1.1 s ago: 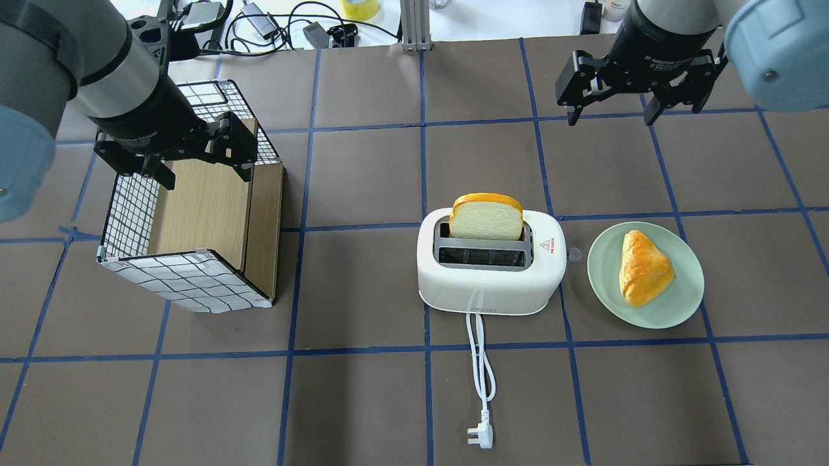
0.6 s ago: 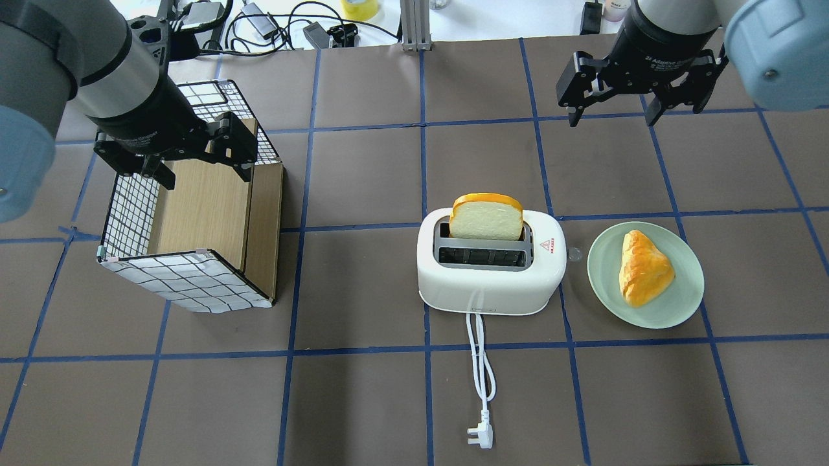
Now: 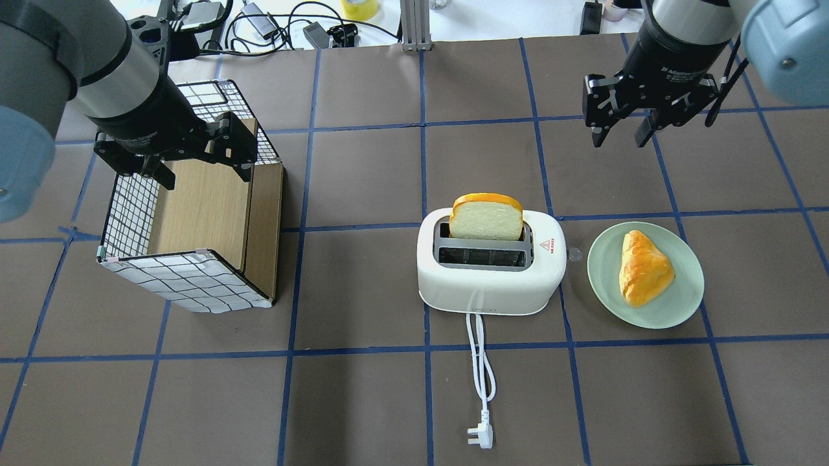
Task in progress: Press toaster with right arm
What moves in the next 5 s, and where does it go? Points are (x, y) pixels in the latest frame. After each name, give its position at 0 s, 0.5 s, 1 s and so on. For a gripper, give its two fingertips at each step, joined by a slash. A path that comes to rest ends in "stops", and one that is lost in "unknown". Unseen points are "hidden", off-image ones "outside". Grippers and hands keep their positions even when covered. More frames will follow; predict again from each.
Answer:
robot's right gripper: (594, 142)/(642, 141) (629, 183)/(631, 183) (604, 226)/(604, 226) (593, 245)/(594, 245) (580, 247)/(580, 248) (579, 251)/(579, 251) (578, 253)/(578, 253) (575, 255)/(575, 255) stops

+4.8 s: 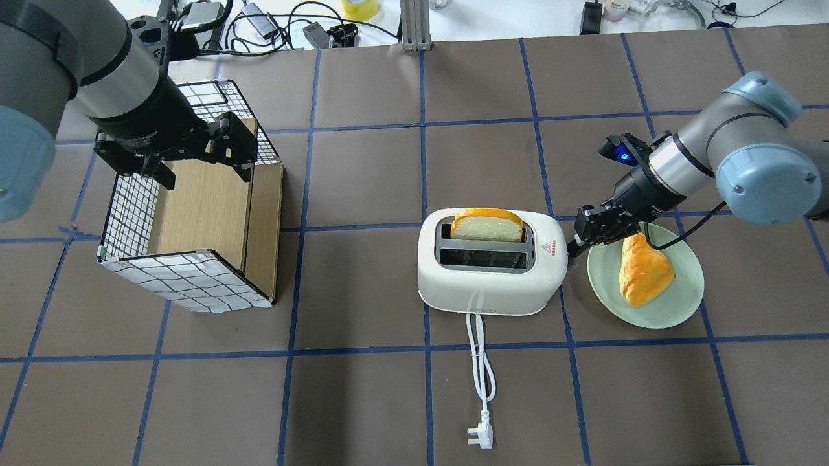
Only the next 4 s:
bread slice: (487, 232) (487, 234) (487, 236) (487, 238) (487, 224) (487, 216) stops
robot's right gripper: (571, 255)/(571, 255) (570, 257)/(571, 257) (570, 259)/(570, 259) (569, 259)/(569, 259) (575, 257)/(575, 257) (611, 231)/(611, 231) (675, 164)/(677, 164) (634, 107)/(672, 114) (591, 101)/(646, 111)

